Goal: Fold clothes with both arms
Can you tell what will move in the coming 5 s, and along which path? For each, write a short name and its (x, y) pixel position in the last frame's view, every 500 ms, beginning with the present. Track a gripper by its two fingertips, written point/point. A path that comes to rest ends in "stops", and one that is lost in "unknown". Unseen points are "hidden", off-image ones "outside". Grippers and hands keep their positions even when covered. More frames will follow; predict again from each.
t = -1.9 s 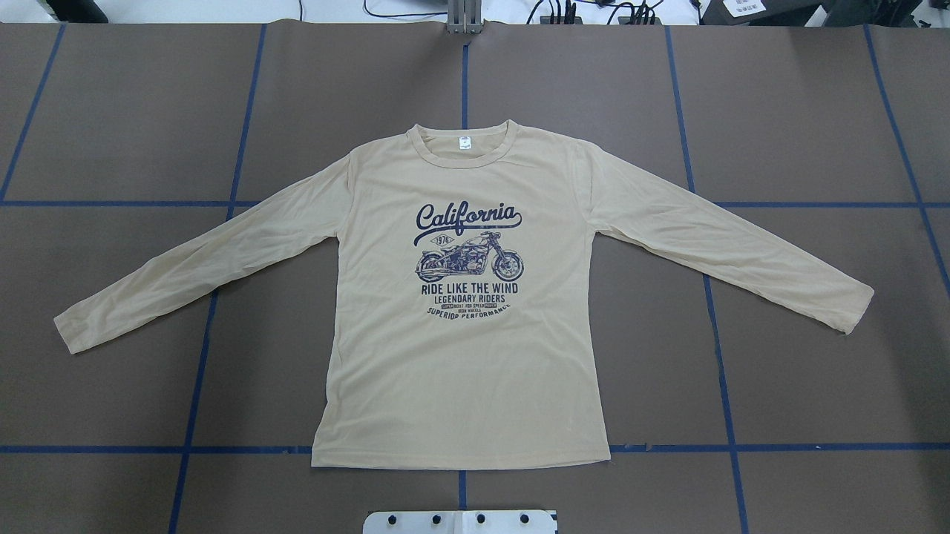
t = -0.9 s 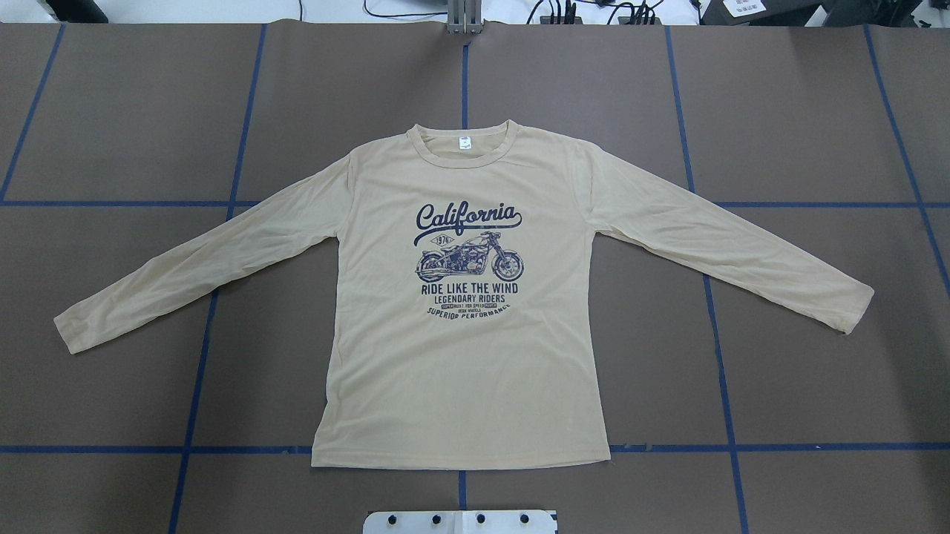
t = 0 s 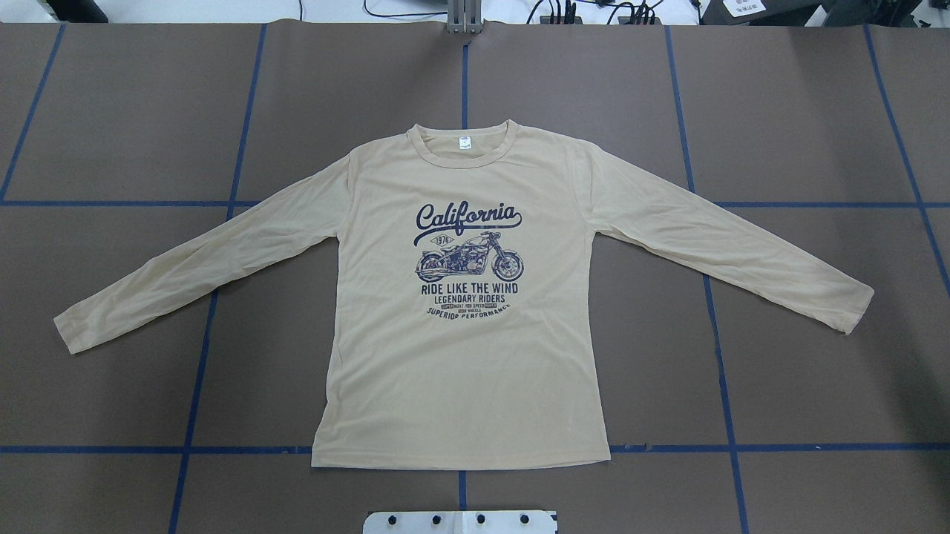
cream long-sleeve printed shirt: (463, 288) (463, 288) (463, 288) (463, 288) (463, 288) (463, 288) (463, 288) (462, 288) (458, 288) (450, 288) (441, 289)
robot's right gripper: outside (882, 263)/(936, 263) (843, 280)/(878, 281) (853, 285)/(875, 286) (855, 288)/(876, 289) (854, 289)/(875, 290) (855, 291)/(872, 292) (855, 286)/(856, 286) (809, 248)/(809, 248) (702, 187)/(703, 188) (556, 148)/(557, 149)

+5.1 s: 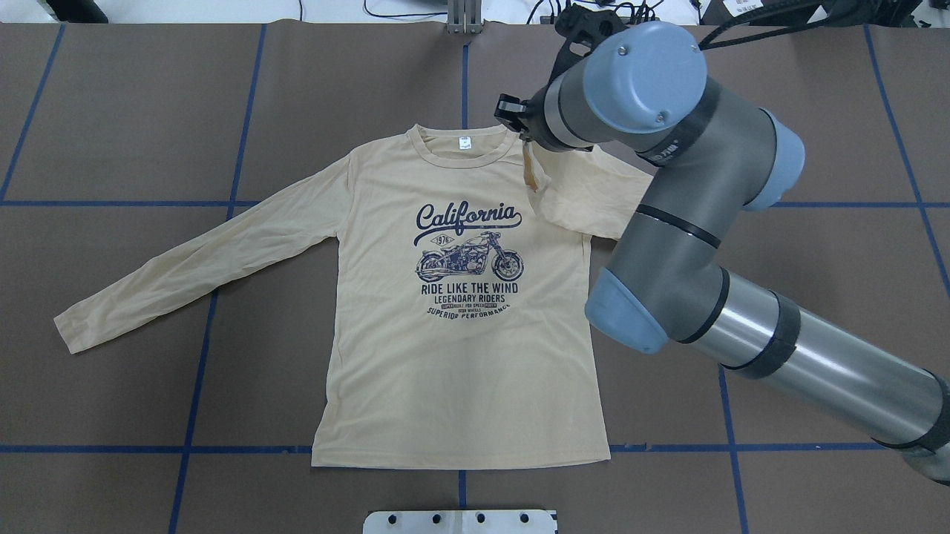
robot's left gripper: outside outside outside outside outside outside/(0, 226) outside/(41, 276) (28, 282)/(75, 293) (59, 279)/(102, 292) (44, 299)/(89, 312) (51, 312)/(83, 320)
robot's right gripper: (528, 135)/(529, 136) (414, 108)/(414, 109) (328, 136)/(329, 137) (296, 74)/(335, 97) (387, 86)/(442, 116) (551, 126)/(608, 146) (700, 154)/(760, 160) (821, 170)/(880, 170) (839, 175)/(897, 173) stops

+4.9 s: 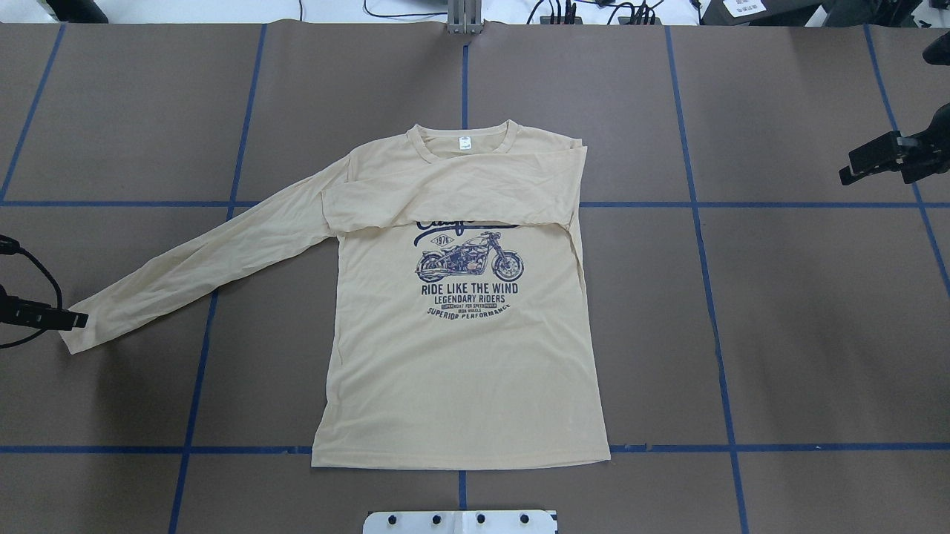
cream long-sleeve printed shirt: (430, 294) (430, 294) (430, 294) (430, 294) (431, 294) (435, 294) (445, 295) (454, 297) stops
robot's left gripper: (47, 310)/(85, 320) (59, 315)/(79, 320) (61, 318)/(80, 323) (64, 322)/(81, 327) (77, 323)/(79, 323) (118, 310)/(120, 311) (249, 237)/(251, 237) (417, 182)/(420, 182) (533, 193)/(535, 192) (565, 220)/(593, 213) (545, 232)/(606, 218)
robot's right gripper: (843, 179)/(901, 177) (843, 179)/(901, 177) (842, 178)/(901, 177) (842, 178)/(900, 176) (842, 178)/(900, 177) (842, 179)/(900, 178) (842, 180)/(900, 179) (842, 180)/(900, 179) (842, 180)/(900, 179) (840, 179)/(898, 178) (810, 178)/(867, 182)

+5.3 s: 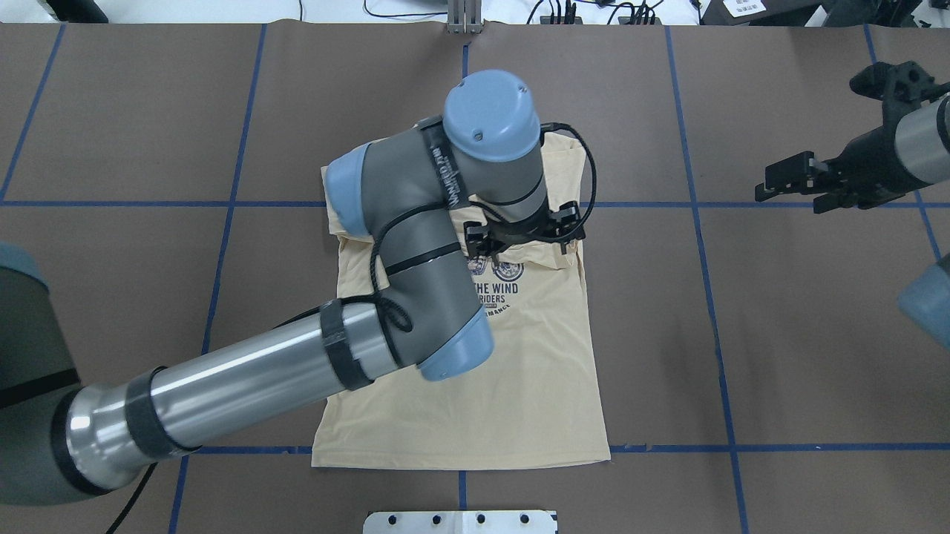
robot's left gripper: (500, 257)/(561, 248) (385, 346)/(446, 346) (339, 394)/(399, 400) (322, 422)/(379, 428) (315, 440)/(361, 447) (314, 449)/(349, 454) (309, 450)/(344, 454) (308, 451)/(341, 453) (319, 453)/(331, 454) (329, 454)/(329, 454) (332, 456)/(332, 456)
robot's right gripper: (758, 196)/(812, 207) (692, 277)/(748, 293) (646, 359)/(704, 374) (625, 394)/(684, 408) (603, 400)/(664, 414) (595, 405)/(657, 419) (595, 406)/(656, 420) (594, 407)/(656, 420) (594, 410)/(656, 423) (585, 426)/(645, 441) (588, 440)/(623, 449)

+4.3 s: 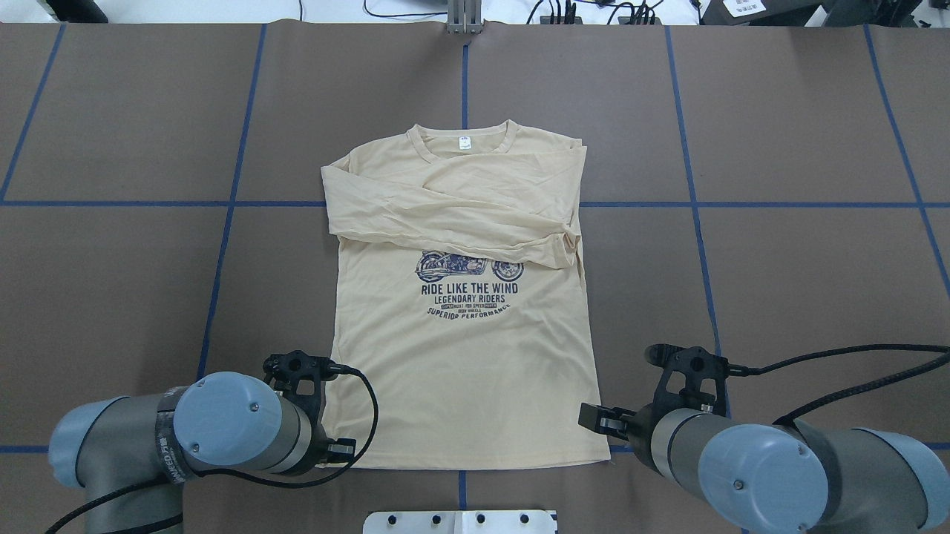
cream long-sleeve printed shirt: (460, 300) (460, 300) (460, 300) (460, 300) (460, 300) (460, 304) (456, 340) (453, 376) (450, 330) (447, 308) (446, 303)
robot's left gripper: (327, 454)/(327, 454) (331, 455)/(331, 455) (333, 456)/(333, 456) (334, 456)/(335, 456) (335, 456)/(336, 456) (337, 457)/(337, 457) (323, 508)/(323, 508) (305, 503)/(305, 503) (336, 365)/(337, 365) (318, 304)/(319, 304) (327, 266)/(327, 266)
robot's right gripper: (589, 417)/(650, 431) (583, 436)/(635, 450) (592, 446)/(616, 452) (594, 448)/(617, 454) (594, 450)/(610, 454) (597, 448)/(598, 449) (615, 453)/(616, 453) (627, 441)/(629, 441) (574, 312)/(575, 312) (567, 230)/(568, 231) (541, 214)/(542, 214)

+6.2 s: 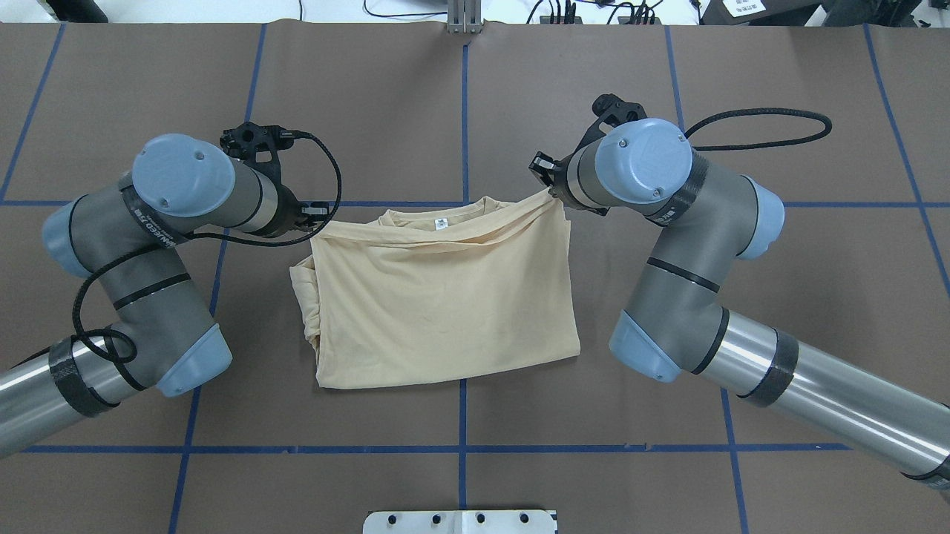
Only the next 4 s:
cream long-sleeve printed shirt: (441, 294) (441, 294) (441, 295) (441, 295) (441, 295) (441, 295) (441, 295) (437, 292) (423, 286)
robot's left gripper: (309, 224)/(309, 224) (288, 234)/(313, 236) (257, 293)/(310, 299) (302, 372)/(348, 374) (317, 383)/(344, 384) (315, 383)/(342, 384) (320, 384)/(339, 385) (322, 376)/(322, 376) (272, 299)/(272, 299)
robot's right gripper: (556, 190)/(557, 190) (556, 182)/(579, 194) (573, 174)/(623, 195) stops

